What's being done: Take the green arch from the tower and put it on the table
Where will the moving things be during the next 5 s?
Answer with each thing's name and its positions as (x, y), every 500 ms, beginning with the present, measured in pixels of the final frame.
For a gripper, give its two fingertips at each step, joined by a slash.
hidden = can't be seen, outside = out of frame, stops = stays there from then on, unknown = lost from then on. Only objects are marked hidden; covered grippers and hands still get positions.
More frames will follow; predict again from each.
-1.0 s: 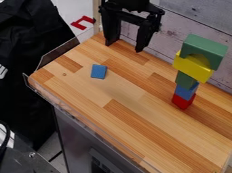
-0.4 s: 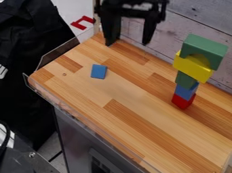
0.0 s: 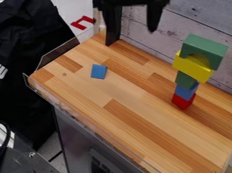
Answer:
green arch block: (203, 51) (203, 51) (203, 51) (203, 51) (203, 51) (203, 51) (203, 51) (207, 50) (203, 38) (193, 17) (153, 21)
black robot gripper: (112, 32)/(152, 32) (120, 5)/(156, 6) (149, 0)/(177, 8) (167, 11)/(194, 13) (185, 23)/(211, 18) (189, 33)/(214, 26) (188, 43)/(211, 38) (191, 50)/(211, 43) (187, 42)/(206, 34) (177, 23)/(195, 14) (139, 27)/(156, 18)

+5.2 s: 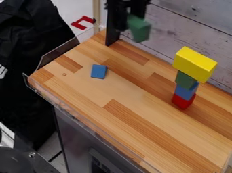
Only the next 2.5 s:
green arch block: (133, 25) (119, 51) (121, 75) (124, 81) (124, 83) (124, 84)
black robot gripper: (121, 30)/(137, 22) (107, 56)/(122, 48) (109, 80)/(125, 72) (112, 86)/(129, 77) (112, 88)/(128, 79) (112, 89)/(128, 80)

